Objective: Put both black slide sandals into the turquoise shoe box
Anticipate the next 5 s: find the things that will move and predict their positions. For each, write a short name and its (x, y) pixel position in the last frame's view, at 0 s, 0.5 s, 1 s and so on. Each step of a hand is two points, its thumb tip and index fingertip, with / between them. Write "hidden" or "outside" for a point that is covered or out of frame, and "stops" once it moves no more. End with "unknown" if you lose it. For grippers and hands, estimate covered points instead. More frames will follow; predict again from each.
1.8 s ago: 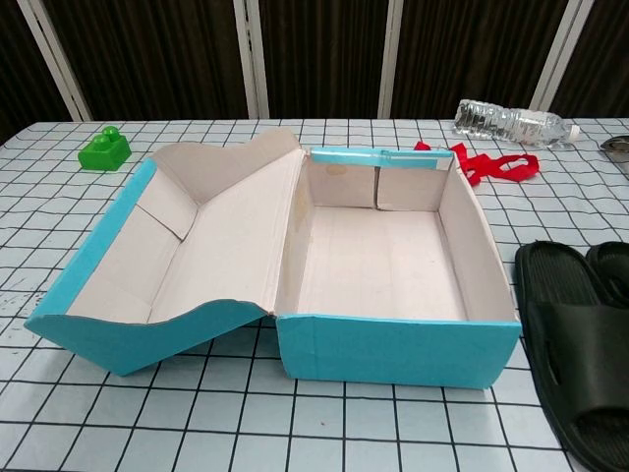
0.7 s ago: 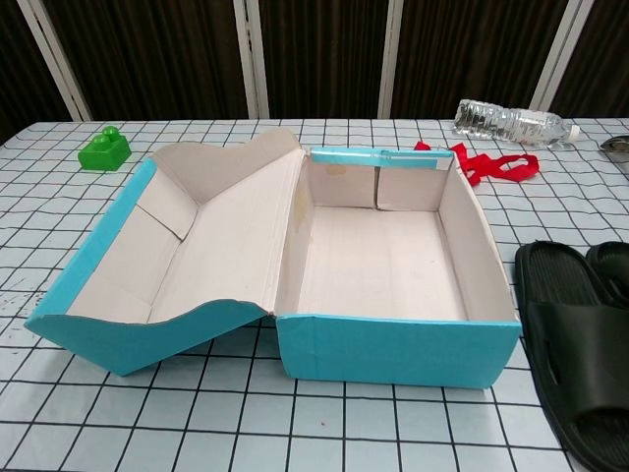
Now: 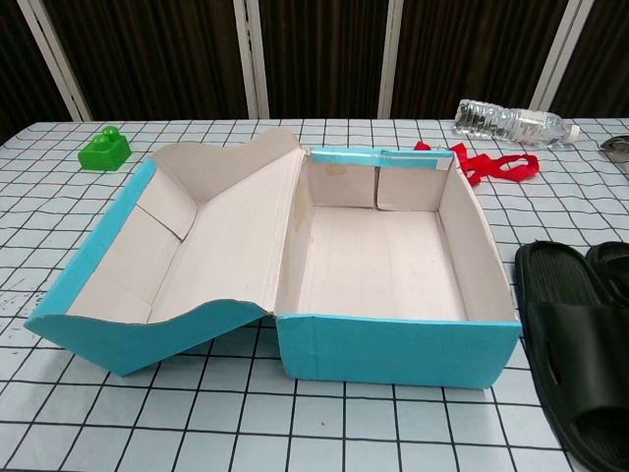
black slide sandal: (584, 358) (584, 358) (584, 358) (584, 358) (579, 353) (575, 339) (578, 300) (599, 214) (571, 167) (514, 120) (465, 84)
five-fingered robot hand: outside outside (605, 430)/(564, 281) (599, 420)/(557, 299) (596, 407)/(560, 300) (597, 389)/(566, 287) (609, 350)/(580, 247) (627, 261)/(614, 164) (602, 198)/(580, 104) (551, 108)/(537, 88) (504, 44)/(493, 75)

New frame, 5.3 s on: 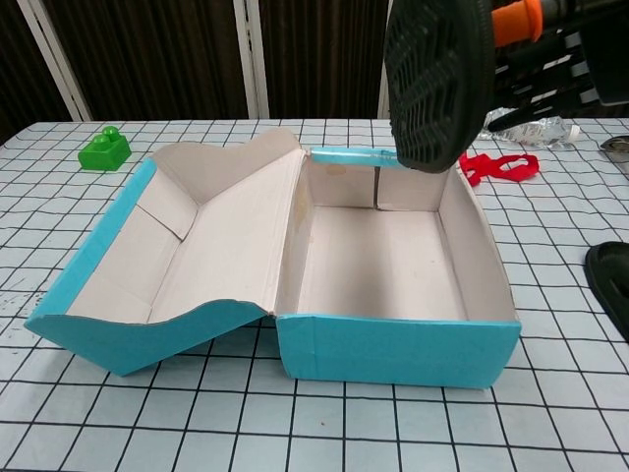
black slide sandal: (442, 71) (394, 123) (377, 152) (363, 171) (353, 185) (353, 209) (351, 228) (356, 237) (363, 241) (366, 245) (368, 246)
five-fingered robot hand: (479, 29)/(467, 69) (412, 97)/(413, 123) (384, 133)/(392, 148) (370, 150)/(379, 160) (356, 166)/(370, 159) (354, 197)/(373, 172) (353, 224)/(373, 192) (358, 250)/(379, 211) (363, 270)/(385, 219) (364, 289)/(387, 228) (365, 300)/(385, 233)

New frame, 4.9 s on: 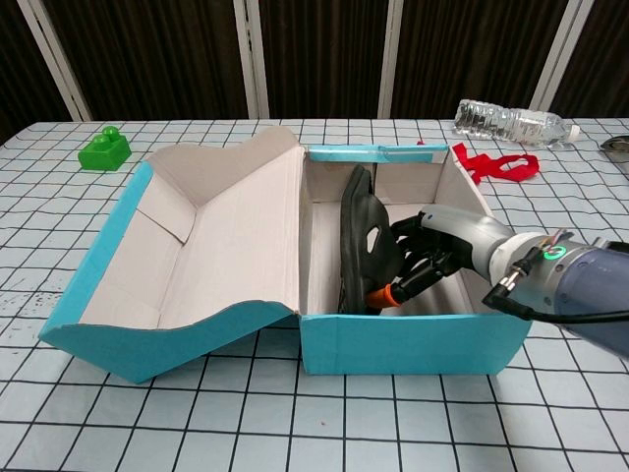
black slide sandal: (368, 246) (369, 247) (362, 244) (356, 238) (361, 228) (379, 212) (393, 211) (380, 207) (368, 203) (373, 209) (374, 212)
turquoise shoe box: (291, 259) (290, 259) (286, 263) (280, 269) (288, 265) (310, 265) (324, 273) (310, 263) (296, 253) (301, 258) (305, 262)
five-fingered robot hand: (366, 300)/(385, 233) (364, 302)/(386, 234) (364, 295)/(382, 225) (368, 280)/(378, 210) (378, 255)/(382, 192) (406, 223)/(400, 160) (422, 218)/(411, 155) (404, 210)/(411, 154) (391, 211)/(411, 161) (402, 236)/(412, 180) (420, 236)/(424, 176)

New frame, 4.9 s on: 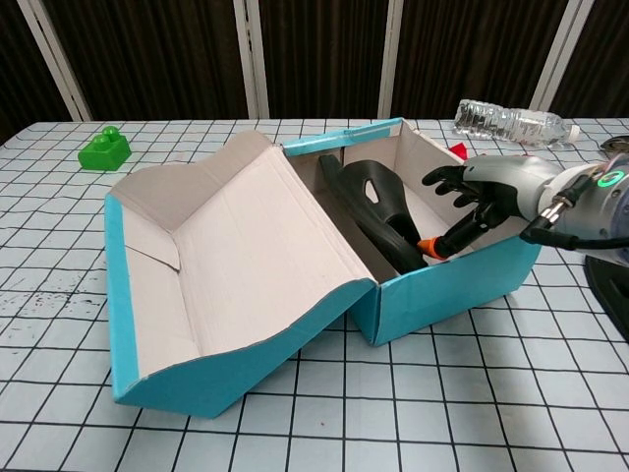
black slide sandal: (374, 212) (374, 212) (374, 212) (374, 212) (368, 222) (361, 232) stops
five-fingered robot hand: (417, 246)/(423, 182) (431, 197)/(428, 152) (426, 150)/(408, 136) (379, 134)/(349, 148) (354, 184)/(327, 193) (338, 133)/(303, 141) (469, 64)/(472, 18) outside outside outside outside

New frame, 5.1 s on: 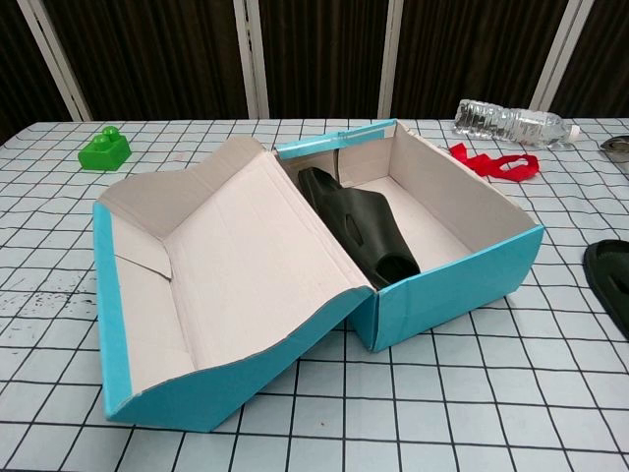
black slide sandal: (361, 232) (361, 232) (361, 232) (361, 232) (361, 232) (361, 232) (361, 232) (359, 233) (351, 240) (339, 250) (334, 259)
black slide sandal: (627, 302) (623, 295) (627, 276) (606, 191) (501, 116) (399, 94) (383, 127) (387, 166) (381, 188) (373, 207) (379, 225)
turquoise shoe box: (300, 269) (300, 269) (300, 269) (300, 269) (300, 269) (300, 269) (300, 269) (299, 270) (295, 274) (283, 282) (275, 290)
five-fingered robot hand: outside outside outside (627, 152)/(605, 94) (531, 87)/(514, 39) (428, 76)/(434, 35) (411, 112)/(393, 49) (412, 152)/(388, 92) (401, 179)/(375, 122) (385, 197)/(359, 143) (391, 210)/(365, 165)

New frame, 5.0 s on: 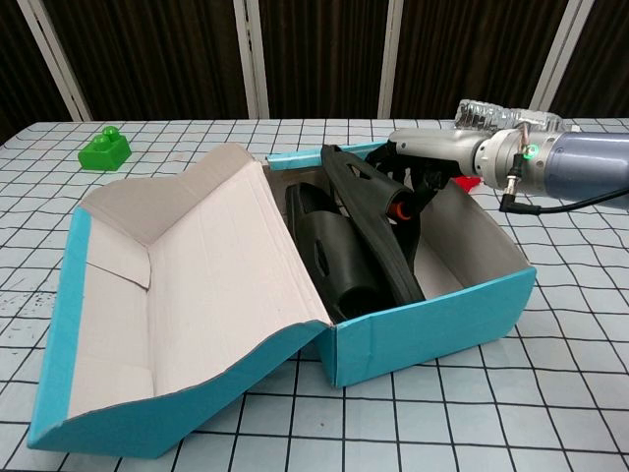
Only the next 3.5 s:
black slide sandal: (334, 259) (357, 258) (369, 258) (377, 249) (384, 250) (428, 249) (472, 255) (472, 255)
black slide sandal: (379, 225) (399, 229) (411, 227) (422, 214) (432, 220) (480, 210) (525, 232) (526, 233)
turquoise shoe box: (275, 290) (296, 295) (309, 294) (319, 280) (336, 278) (382, 266) (431, 274) (430, 274)
five-fingered robot hand: (391, 210)/(365, 165) (414, 217)/(381, 170) (423, 208)/(390, 165) (437, 198)/(396, 148) (446, 201)/(404, 155) (489, 171)/(440, 134) (559, 201)/(496, 163) (578, 192)/(509, 152)

